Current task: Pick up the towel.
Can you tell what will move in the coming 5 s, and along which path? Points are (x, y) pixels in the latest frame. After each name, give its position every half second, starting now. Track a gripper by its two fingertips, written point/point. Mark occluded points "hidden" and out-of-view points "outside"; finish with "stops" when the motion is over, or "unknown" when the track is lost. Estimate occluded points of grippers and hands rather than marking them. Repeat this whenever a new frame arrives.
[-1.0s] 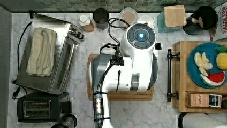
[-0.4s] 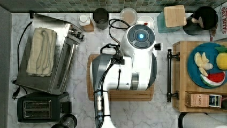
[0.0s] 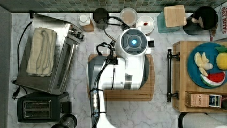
folded beige towel: (41, 52) (41, 52) (41, 52) (41, 52) (41, 52) (41, 52) (41, 52) (41, 52) (56, 52) (74, 52) (93, 52)
gripper: (122, 53)/(119, 50) (104, 46)/(101, 44) (81, 47)/(69, 44) (69, 49)/(48, 47) (61, 49)/(41, 47) (56, 49)/(38, 47) (50, 54)/(33, 53) (42, 51)/(36, 51) (43, 50)/(39, 50) (59, 51)/(55, 50) (95, 53)/(91, 51)

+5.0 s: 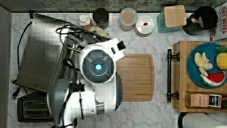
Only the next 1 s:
folded beige towel: (93, 52) (106, 58) (120, 65)
gripper: (95, 53)/(91, 51) (114, 59)/(111, 57) (121, 64)/(118, 62)

